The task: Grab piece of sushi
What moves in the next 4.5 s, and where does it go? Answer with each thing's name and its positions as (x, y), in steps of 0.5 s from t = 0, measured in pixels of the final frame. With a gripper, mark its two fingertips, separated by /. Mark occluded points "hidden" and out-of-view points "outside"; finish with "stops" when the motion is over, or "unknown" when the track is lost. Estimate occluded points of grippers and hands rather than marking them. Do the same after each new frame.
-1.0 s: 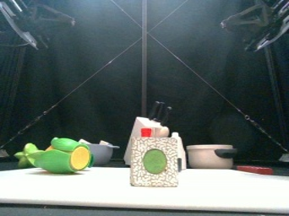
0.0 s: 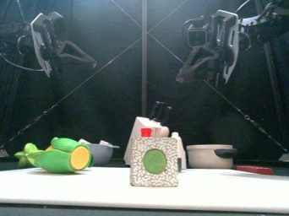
dark sushi piece: (174, 165) (174, 165) (174, 165) (174, 165) (174, 165) (174, 165) (174, 165) (174, 165) (173, 153) (171, 141)
robot's left gripper: (91, 61)/(91, 61) (89, 73)/(89, 73) (88, 67)/(88, 67) (91, 59)/(90, 55) (94, 76)/(90, 67) (90, 81)/(85, 73) (89, 83)/(84, 75) (88, 84)/(83, 76) (87, 85)/(82, 77) (73, 82)/(67, 74)
robot's right gripper: (182, 74)/(182, 74) (180, 71)/(180, 72) (187, 90)/(187, 90) (189, 110)/(189, 110) (182, 119)/(191, 128) (173, 131)/(185, 136) (169, 142)/(184, 144) (166, 153)/(180, 152) (167, 152)/(178, 151) (162, 116)/(174, 120)

